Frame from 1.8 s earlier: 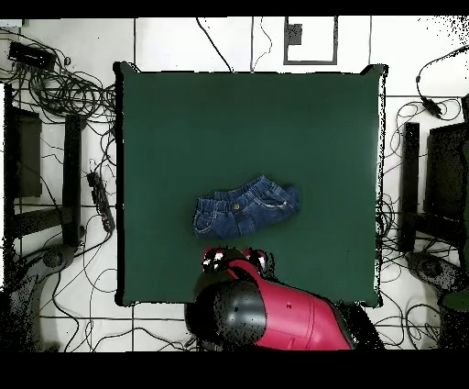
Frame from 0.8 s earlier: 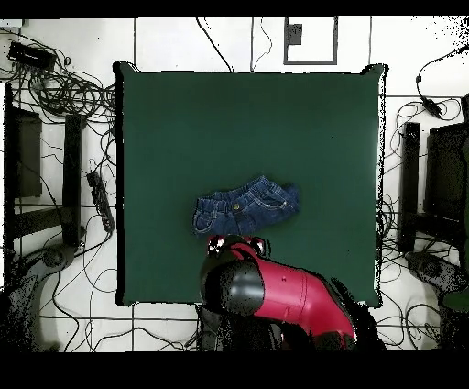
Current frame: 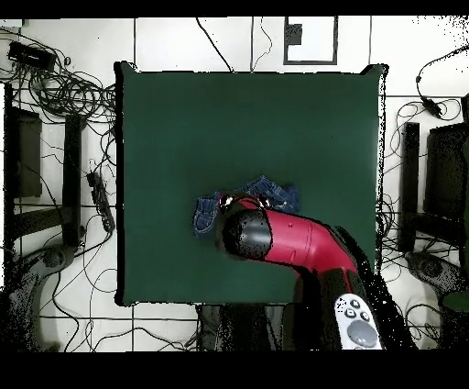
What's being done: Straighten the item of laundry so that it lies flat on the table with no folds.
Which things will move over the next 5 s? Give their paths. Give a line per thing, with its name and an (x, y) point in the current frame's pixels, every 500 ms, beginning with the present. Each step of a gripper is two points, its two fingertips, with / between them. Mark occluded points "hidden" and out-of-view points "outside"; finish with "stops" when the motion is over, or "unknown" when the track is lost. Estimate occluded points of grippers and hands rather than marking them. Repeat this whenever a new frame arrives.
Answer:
gripper: (238, 196)/(254, 197) (233, 169)/(249, 170) (229, 162)/(244, 163) (220, 171)/(235, 170) (226, 174)/(241, 172) (233, 170)/(248, 170) (230, 144)/(243, 152) (248, 129)/(258, 140) (242, 159)/(251, 171) (220, 171)/(227, 185) (212, 160)/(218, 174)

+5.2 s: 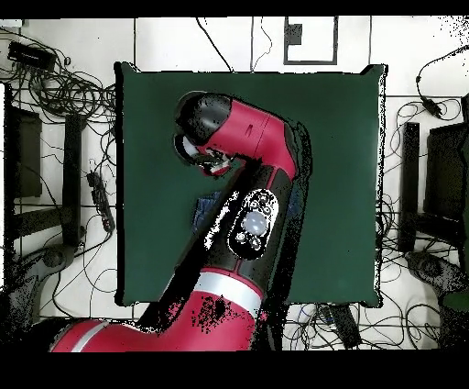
gripper: (212, 160)/(218, 174) (214, 170)/(220, 183) (217, 180)/(222, 192) (221, 186)/(227, 198) (223, 189)/(229, 200) (226, 189)/(232, 200) (226, 182)/(232, 194) (227, 168)/(232, 181) (222, 173)/(228, 186) (221, 187)/(227, 198) (222, 187)/(228, 198)

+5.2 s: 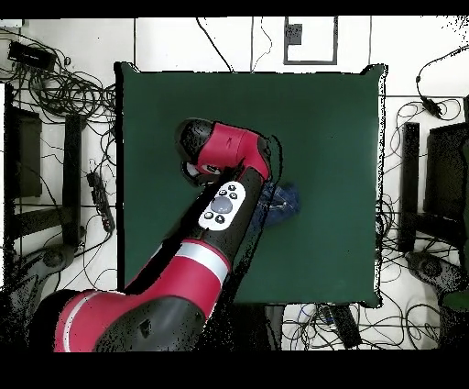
gripper: (222, 189)/(228, 200) (224, 195)/(229, 206) (227, 197)/(232, 207) (229, 198)/(234, 209) (231, 200)/(236, 210) (232, 200)/(237, 211) (234, 202)/(239, 212) (237, 204)/(243, 214) (242, 211)/(242, 212) stops

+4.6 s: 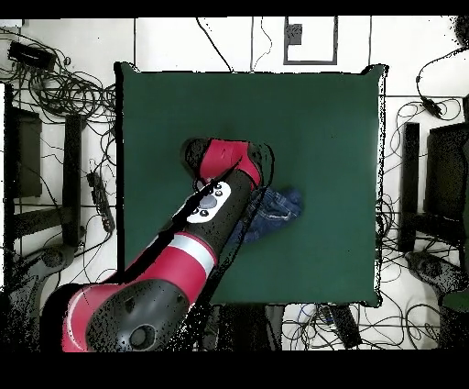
blue denim jeans: (249, 219) (248, 215) (247, 212) (247, 204) (248, 189) (247, 175) (245, 165) (244, 159) (242, 152) (238, 144) (231, 131)
gripper: (242, 211)/(242, 212) (243, 207)/(243, 208) (243, 204)/(244, 205) (244, 191)/(244, 192) (244, 171)/(244, 172) (238, 148)/(238, 149) (233, 135)/(233, 136) (228, 128)/(228, 129) (223, 122)/(223, 123) (215, 114)/(215, 115) (206, 101)/(206, 101)

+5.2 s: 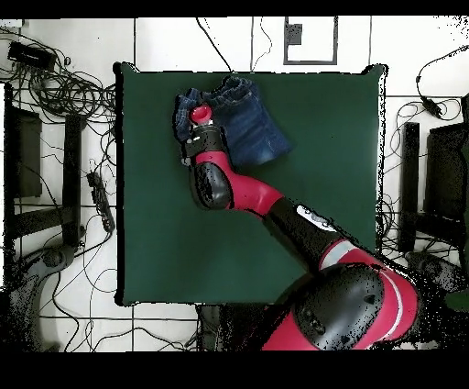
blue denim jeans: (228, 125) (217, 117) (212, 114) (206, 108) (199, 103) (185, 101) (169, 96) (159, 92) (144, 89) (129, 91) (115, 98)
gripper: (201, 95)/(202, 95) (185, 84)/(185, 85) (176, 81)/(177, 82) (166, 75)/(166, 76) (158, 68)/(158, 69) (134, 70)/(135, 71) (110, 69)/(110, 69) (100, 65)/(100, 66) (80, 68)/(80, 69) (57, 77)/(58, 77) (37, 96)/(38, 97)

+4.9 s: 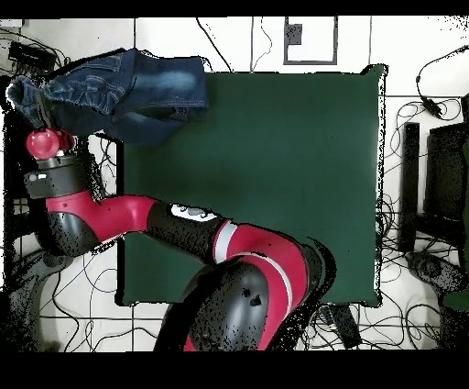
blue denim jeans: (114, 96) (119, 103) (125, 100) (106, 125) (102, 158) (127, 183) (164, 205) (207, 231) (262, 277) (292, 289) (322, 292)
gripper: (38, 90)/(39, 90) (58, 105)/(59, 105) (81, 99)/(81, 99) (58, 124)/(58, 124) (57, 168)/(58, 168) (100, 200)/(100, 200) (141, 233)/(141, 232) (228, 279)/(228, 278) (292, 345)/(291, 345) (320, 352)/(319, 352) (368, 356)/(367, 356)

